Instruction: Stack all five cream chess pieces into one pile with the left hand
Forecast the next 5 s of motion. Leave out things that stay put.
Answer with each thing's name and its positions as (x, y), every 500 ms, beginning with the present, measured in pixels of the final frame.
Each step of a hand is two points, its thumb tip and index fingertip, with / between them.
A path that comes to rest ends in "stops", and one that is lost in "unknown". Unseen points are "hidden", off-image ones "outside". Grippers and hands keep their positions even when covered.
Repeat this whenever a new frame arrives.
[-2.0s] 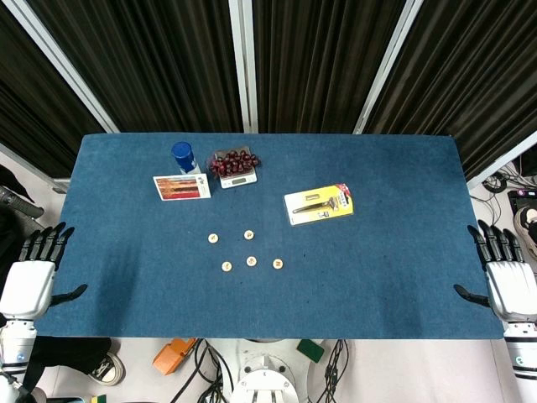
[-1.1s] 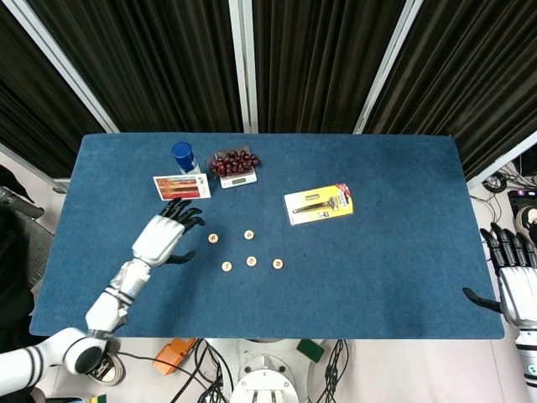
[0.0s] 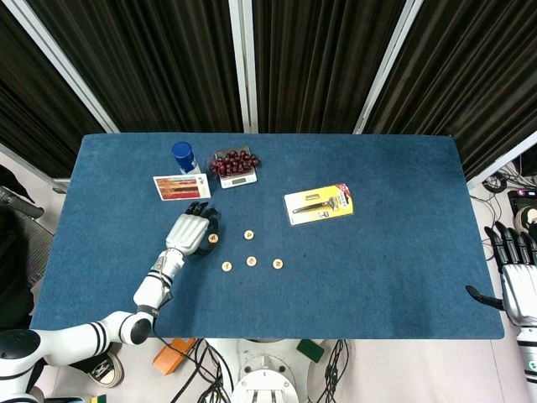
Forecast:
cream chess piece: (213, 238) (218, 233) (246, 233) stops
left robot hand: (212, 245)/(215, 233) (217, 239)/(220, 227) (246, 239)/(248, 227) (248, 240)/(251, 228) (248, 241)/(250, 228) (248, 240)/(251, 228) (248, 241)/(253, 226) (242, 254)/(247, 233) (230, 270)/(237, 251) (226, 274)/(230, 259) (225, 273)/(228, 260)

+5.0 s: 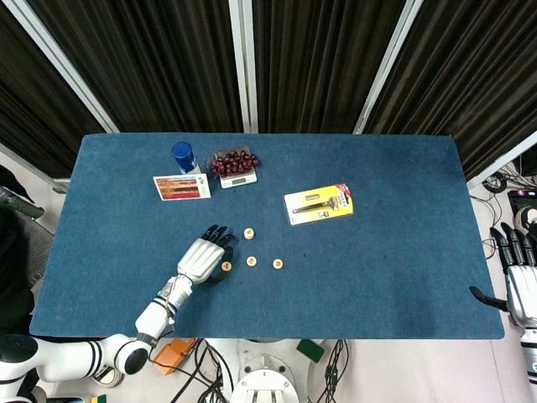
cream chess piece: (227, 266) (232, 250) (251, 231) stops
cream chess piece: (252, 261) (252, 261) (252, 261) (252, 261) (252, 261) (252, 261) (252, 261) (252, 261) (252, 261) (252, 256) (254, 236)
left robot hand: (225, 273)/(228, 260) (231, 258)/(234, 244) (250, 238)/(253, 225) (250, 238)/(252, 225) (249, 238)/(251, 225) (249, 239)/(253, 227) (256, 246)/(260, 233) (256, 271)/(263, 256) (251, 268)/(256, 255) (250, 263)/(255, 250) (253, 243)/(257, 230)
right robot hand: (469, 286)/(490, 228) (467, 287)/(487, 228) (474, 290)/(497, 231) (473, 290)/(496, 231) (473, 289)/(496, 230) (472, 289)/(495, 229) (472, 289)/(495, 229) (474, 290)/(497, 232) stops

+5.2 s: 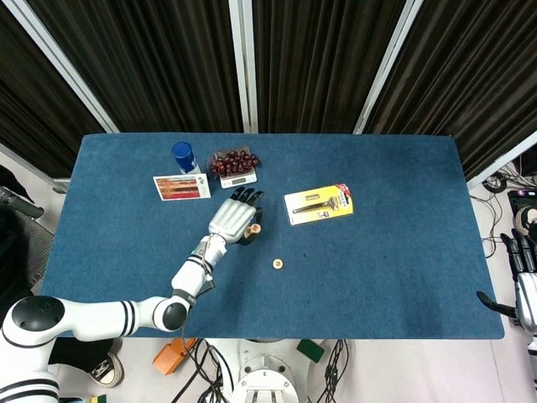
cream chess piece: (278, 264) (278, 264) (278, 264) (278, 264) (278, 264) (278, 264) (278, 264) (278, 264) (278, 264) (275, 257) (262, 238)
left robot hand: (254, 235)/(258, 222) (251, 236)/(254, 222) (250, 237)/(252, 224) (249, 237)/(251, 224) (251, 238)/(253, 225) (261, 251)/(265, 237) (273, 269)/(280, 255) (274, 269)/(280, 256) (276, 270)/(282, 258) (273, 264)/(279, 251) (260, 244)/(264, 231)

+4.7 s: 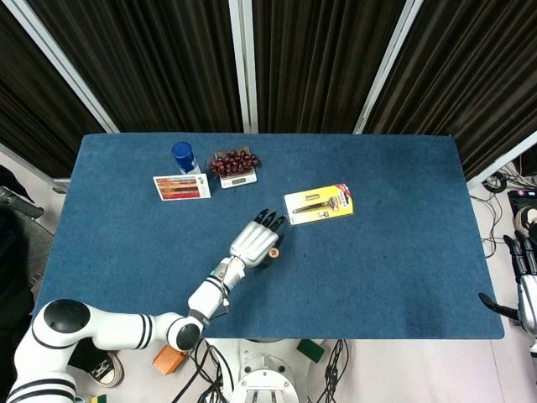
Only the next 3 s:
cream chess piece: (274, 253) (254, 228) stops
left robot hand: (271, 259)/(277, 246) (253, 234)/(256, 222) (250, 235)/(253, 222) (249, 236)/(252, 222) (248, 235)/(252, 219) (226, 233)/(232, 210) (162, 243)/(164, 216)

